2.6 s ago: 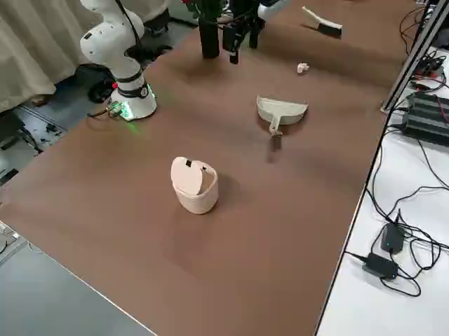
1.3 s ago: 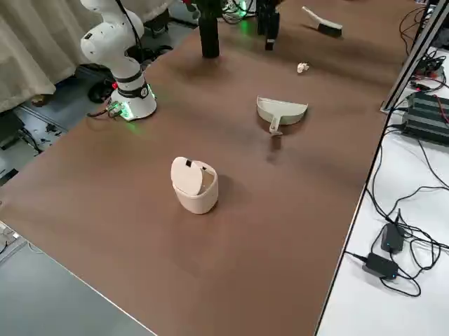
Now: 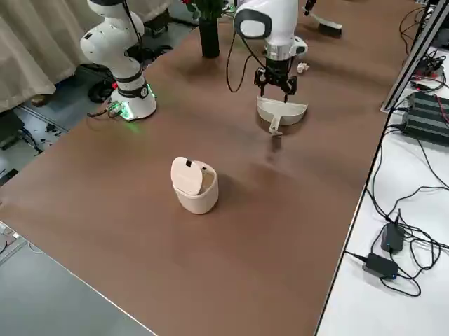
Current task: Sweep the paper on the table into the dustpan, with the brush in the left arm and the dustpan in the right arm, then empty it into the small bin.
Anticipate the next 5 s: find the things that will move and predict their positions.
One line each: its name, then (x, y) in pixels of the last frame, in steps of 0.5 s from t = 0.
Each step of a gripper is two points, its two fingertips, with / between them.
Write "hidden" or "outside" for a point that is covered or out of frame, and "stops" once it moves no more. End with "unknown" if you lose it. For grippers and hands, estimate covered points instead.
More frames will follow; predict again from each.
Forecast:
pale green dustpan: (281, 112) (281, 112) (281, 112) (281, 112) (281, 112) (281, 112) (281, 112) (287, 112) (292, 111) (292, 105) (292, 102)
white hand brush with black bristles: (325, 24) (325, 24) (325, 24) (325, 24) (322, 23) (320, 22) (318, 21) (316, 22) (315, 24) (304, 37) hidden
robot's left gripper: (306, 14)/(309, 10) (309, 14)/(311, 12) (313, 10)/(315, 8) (303, 11)/(305, 9) (299, 9)/(301, 7) (296, 10)/(298, 7) (297, 6)/(298, 4) (299, 3)/(301, 1) (293, 8)/(295, 6) (282, 19)/(284, 17) (276, 28)/(278, 26)
robot's right gripper: (284, 101)/(263, 95) (286, 109)/(265, 102) (289, 115)/(268, 109) (286, 124)/(266, 118) (287, 126)/(266, 120) (286, 130)/(267, 124) (284, 130)/(270, 126) (280, 130)/(273, 128) (282, 121)/(275, 119) (282, 109)/(275, 107) (282, 107)/(275, 105)

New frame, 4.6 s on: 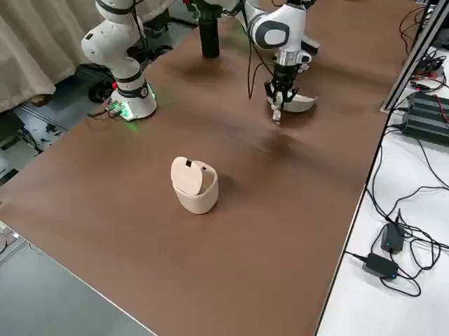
white hand brush with black bristles: (302, 39) hidden hidden hidden (288, 64) (285, 68) (283, 70) (283, 71) stops
crumpled white paper: (302, 68) (302, 68) (302, 69) (301, 72) (300, 74) (299, 78) (297, 82) hidden hidden hidden hidden
robot's left gripper: (280, 22)/(282, 19) (275, 30)/(277, 27) (269, 38)/(271, 35) (268, 42)/(269, 40) (263, 47)/(265, 45) (260, 53)/(261, 51) (259, 57)/(260, 54) (260, 57)/(261, 54) (255, 60)/(257, 57) stops

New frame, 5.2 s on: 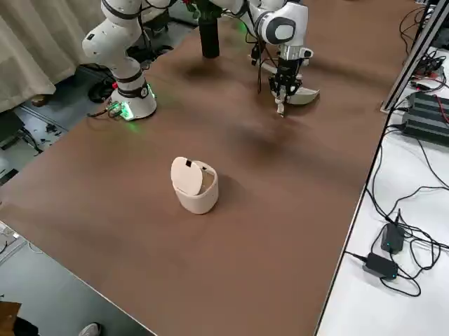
pale green dustpan: (295, 96) (295, 96) (295, 96) (297, 96) (299, 94) (303, 83) (307, 74) (319, 71) (314, 87) (310, 103) (309, 112)
white hand brush with black bristles: (279, 71) (287, 65) (295, 60) (309, 50) (330, 35) (342, 23) (350, 14) (347, 20) (343, 23) (341, 26) (342, 27)
crumpled white paper: hidden hidden hidden hidden hidden hidden hidden (317, 69) (313, 87) (310, 105) (313, 116)
robot's left gripper: (254, 63)/(256, 61) (258, 62)/(260, 60) (263, 51)/(265, 49) (281, 38)/(283, 35) (306, 21)/(308, 18) (327, 1)/outside (329, 2)/(330, 0) (327, 8)/(328, 7) (321, 14)/(322, 13) (320, 16)/(322, 13) (322, 15)/(325, 11)
robot's right gripper: (285, 103)/(278, 101) (286, 102)/(279, 101) (285, 103)/(279, 101) (285, 104)/(278, 102) (286, 101)/(280, 100) (290, 97)/(283, 95) (293, 89)/(286, 87) (295, 86)/(288, 83) (284, 103)/(279, 98) (269, 114)/(266, 108) (265, 117)/(263, 110)

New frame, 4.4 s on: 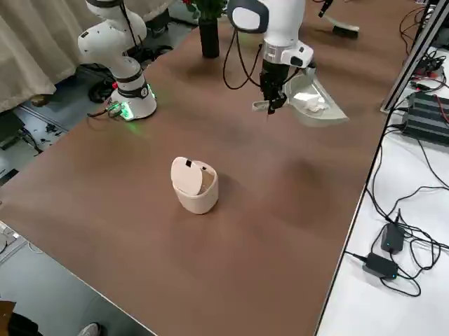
pale green dustpan: (311, 101) (309, 110) (308, 121) (306, 133) (295, 139) (277, 141) (259, 141) (239, 138) (224, 136) stops
crumpled white paper: (310, 102) (312, 114) (311, 126) (308, 139) (294, 145) (272, 148) (251, 148) (232, 146) (216, 145) (216, 148) (208, 152)
robot's left gripper: (320, 15)/(322, 13) (321, 16)/(323, 13) outside outside outside outside outside outside outside outside outside
robot's right gripper: (271, 112)/(267, 106) (266, 117)/(264, 110) (261, 117)/(262, 110) (258, 117)/(262, 111) (249, 113)/(256, 107) (238, 106)/(246, 101) (224, 99)/(233, 95) (212, 95)/(221, 92) (208, 94)/(217, 91) stops

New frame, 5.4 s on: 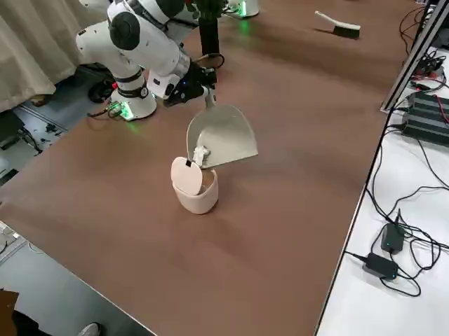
pale green dustpan: (221, 134) (220, 133) (219, 132) (218, 132) (222, 130) (226, 129) (261, 99) (285, 73) (301, 49) (305, 44) (300, 50)
robot's right gripper: (205, 90)/(213, 87) (202, 88)/(211, 85) (203, 88)/(212, 85) (201, 84)/(209, 81) (200, 84)/(209, 81) (206, 80)/(214, 77) (224, 64)/(232, 58) (248, 48)/(254, 41) (261, 41)/(262, 36) (271, 52)/(267, 48) (276, 60)/(271, 58)

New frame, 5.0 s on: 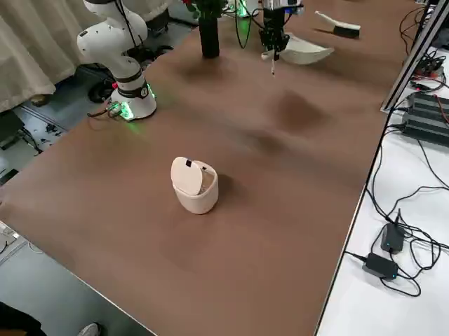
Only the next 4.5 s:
pale green dustpan: (300, 50) (293, 63) (286, 76) (281, 85) (280, 88) (280, 91) stops
robot's right gripper: (276, 60)/(271, 58) (275, 76)/(268, 75) (274, 88)/(268, 86) (277, 98)/(270, 97) (277, 99)/(270, 98) (276, 102)/(269, 101) (285, 99)/(267, 97) (295, 90)/(274, 86) (303, 69)/(283, 61) (290, 61)/(283, 50)

